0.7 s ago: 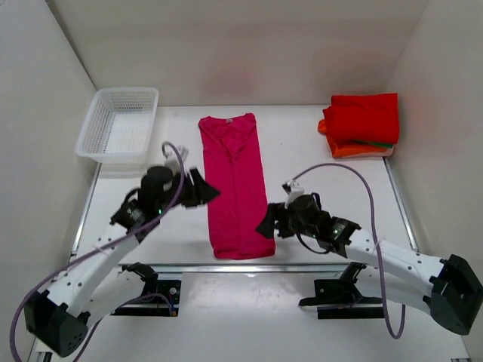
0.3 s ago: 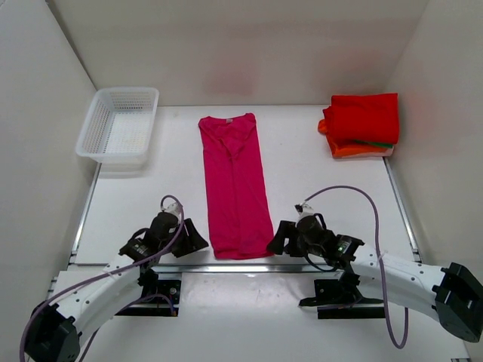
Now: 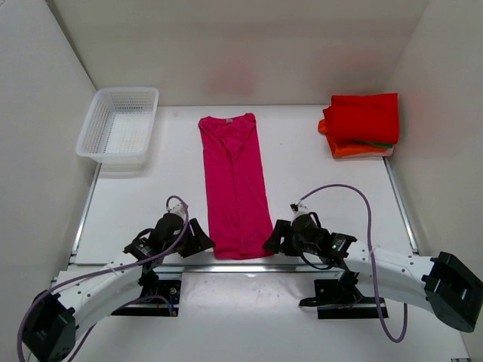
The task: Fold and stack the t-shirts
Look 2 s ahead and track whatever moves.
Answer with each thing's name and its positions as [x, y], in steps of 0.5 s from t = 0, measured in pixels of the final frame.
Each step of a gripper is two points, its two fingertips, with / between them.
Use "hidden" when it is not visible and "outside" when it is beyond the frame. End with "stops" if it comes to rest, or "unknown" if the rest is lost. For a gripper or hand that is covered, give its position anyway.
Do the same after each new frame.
magenta t-shirt: [236, 187] [236, 192] [236, 189] [235, 175] [235, 171]
robot's left gripper: [204, 248]/[215, 243] [220, 254]/[220, 253] [211, 248]/[212, 247] [215, 196]/[216, 196] [210, 182]/[210, 182]
robot's right gripper: [264, 247]/[276, 248] [265, 257]/[265, 257] [266, 252]/[266, 252] [262, 194]/[262, 194] [259, 176]/[259, 176]

